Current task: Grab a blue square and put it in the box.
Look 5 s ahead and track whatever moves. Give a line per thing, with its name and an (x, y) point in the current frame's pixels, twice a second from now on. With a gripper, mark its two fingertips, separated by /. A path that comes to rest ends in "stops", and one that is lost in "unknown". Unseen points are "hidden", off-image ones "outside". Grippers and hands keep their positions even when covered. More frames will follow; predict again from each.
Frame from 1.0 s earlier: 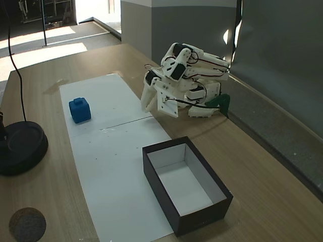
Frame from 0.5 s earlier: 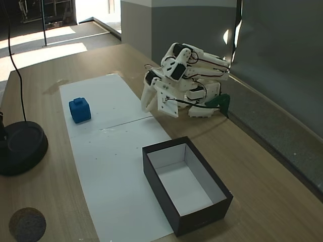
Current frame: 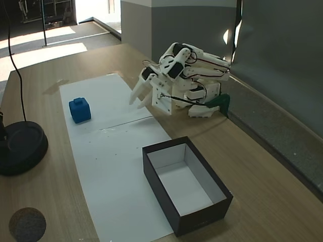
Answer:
blue cube: (80, 110) (80, 110) (80, 110) (81, 110) (83, 102) (110, 94) (173, 103) (203, 128) (210, 163) (197, 167) (197, 186)
gripper: (138, 109)/(134, 107) (123, 81)/(107, 68) (98, 93)/(73, 95) (92, 102)/(69, 106) (92, 109)/(80, 111) (110, 56)/(98, 50) (182, 83)/(182, 80) (220, 131)/(229, 135) (213, 169)/(220, 178) (200, 163)/(205, 172) (199, 161)/(208, 180)

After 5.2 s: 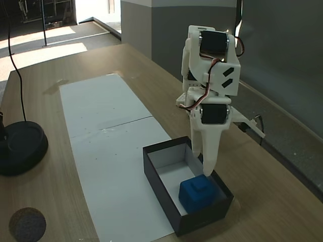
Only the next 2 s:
gripper: (199, 161)/(207, 178) (161, 67)/(161, 67) (141, 24)/(141, 24) (136, 39)/(136, 39) (128, 77)/(128, 77)

